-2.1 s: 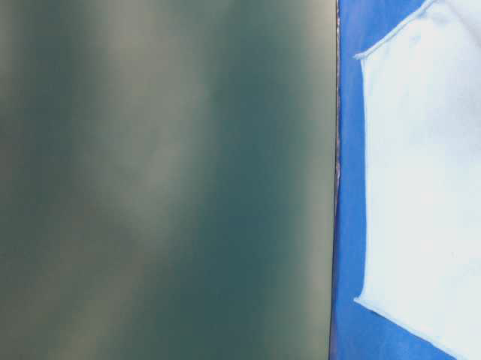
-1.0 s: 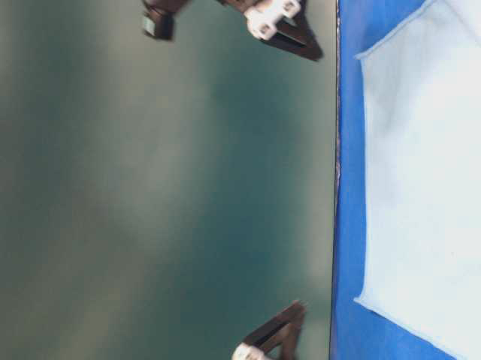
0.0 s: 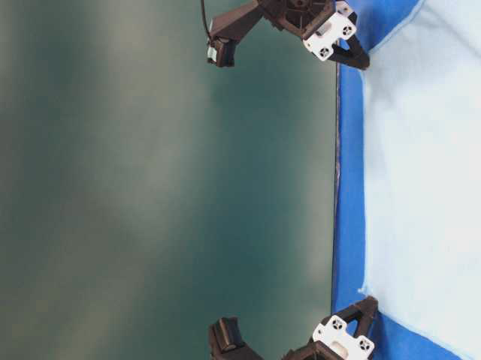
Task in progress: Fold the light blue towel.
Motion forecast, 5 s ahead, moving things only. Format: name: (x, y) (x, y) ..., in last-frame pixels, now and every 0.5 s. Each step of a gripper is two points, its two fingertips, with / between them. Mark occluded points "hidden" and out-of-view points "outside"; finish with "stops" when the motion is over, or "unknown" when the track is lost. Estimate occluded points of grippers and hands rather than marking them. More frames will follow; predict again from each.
light blue towel: (428, 178) (419, 181) (413, 179) (430, 177) (445, 178) (448, 178) (449, 178) (449, 178) (449, 178) (448, 176) (432, 179)
left gripper: (371, 297)/(375, 300) (334, 295)/(339, 298) (330, 295)/(336, 298) (382, 326)/(389, 331) outside outside (367, 340)/(387, 358) (379, 330)/(407, 338) (414, 315)/(441, 316) (426, 308)/(432, 313) (394, 323)/(399, 328)
right gripper: (365, 69)/(368, 65) (343, 64)/(348, 60) (335, 59)/(339, 55) (366, 31)/(371, 27) outside outside (389, 7)/(404, 0) (393, 23)/(401, 16) (430, 31)/(435, 24) (425, 32)/(430, 27) (384, 35)/(389, 30)

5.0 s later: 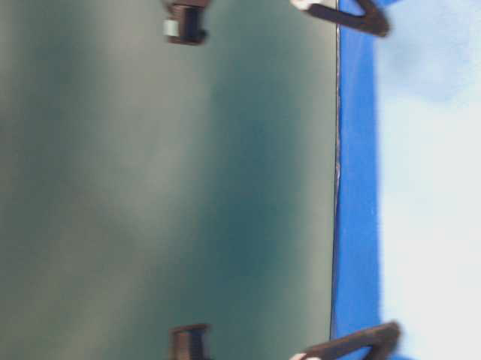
light blue towel: (432, 179) (325, 178) (319, 183) (331, 177) (343, 135) (345, 39) (338, 4) (413, 59) (427, 132) (431, 149) (428, 158)
left gripper: (394, 323)/(398, 328) (256, 328)/(262, 332) (242, 325)/(249, 330) (234, 227)/(243, 232) (231, 114)/(242, 118) (235, 20)/(247, 21) outside (358, 52)/(370, 58) (389, 147)/(404, 150) (381, 154)/(400, 154) (282, 199)/(298, 207)
right gripper: (383, 35)/(389, 30) (258, 20)/(263, 15) (246, 26)/(252, 21) (232, 91)/(237, 86) (220, 117)/(225, 112) (215, 50)/(219, 46) outside (283, 128)/(289, 124) (293, 165)/(299, 160) (301, 167)/(307, 162) (294, 137)/(302, 132)

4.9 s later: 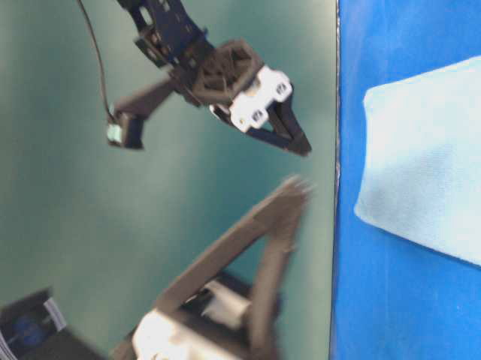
light blue towel: (428, 158) (428, 158) (428, 158) (428, 158) (428, 159) (427, 164) (422, 163) (404, 163) (400, 161) (427, 153) (445, 152)
left gripper: (293, 178)/(309, 186) (238, 282)/(252, 293) (241, 285)/(254, 293) (289, 253)/(300, 258) (360, 204)/(366, 208) (375, 201)/(380, 205) (367, 205)/(372, 208) (326, 213)/(332, 217) (327, 216)/(334, 220) (406, 229)/(415, 234) (458, 232)/(469, 239)
right gripper: (304, 155)/(310, 150) (253, 61)/(265, 56) (263, 45)/(276, 39) (307, 66)/(317, 60) (366, 106)/(371, 101) (375, 109)/(380, 104) (364, 111)/(369, 106) (319, 113)/(324, 109) (316, 104)/(321, 99) (368, 79)/(375, 73) (424, 68)/(431, 61)

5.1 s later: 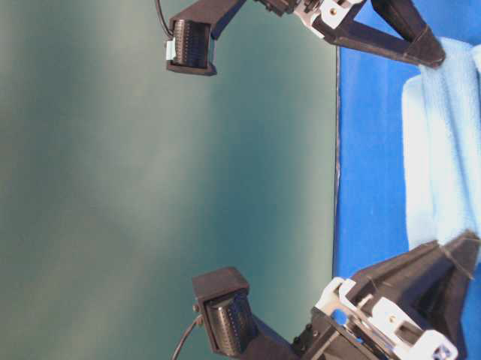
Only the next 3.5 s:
left gripper: (467, 232)/(478, 239) (401, 251)/(450, 259) (309, 291)/(337, 319) outside outside outside outside outside
right gripper: (436, 67)/(443, 59) (399, 59)/(424, 47) (319, 37)/(334, 16) outside outside outside outside outside

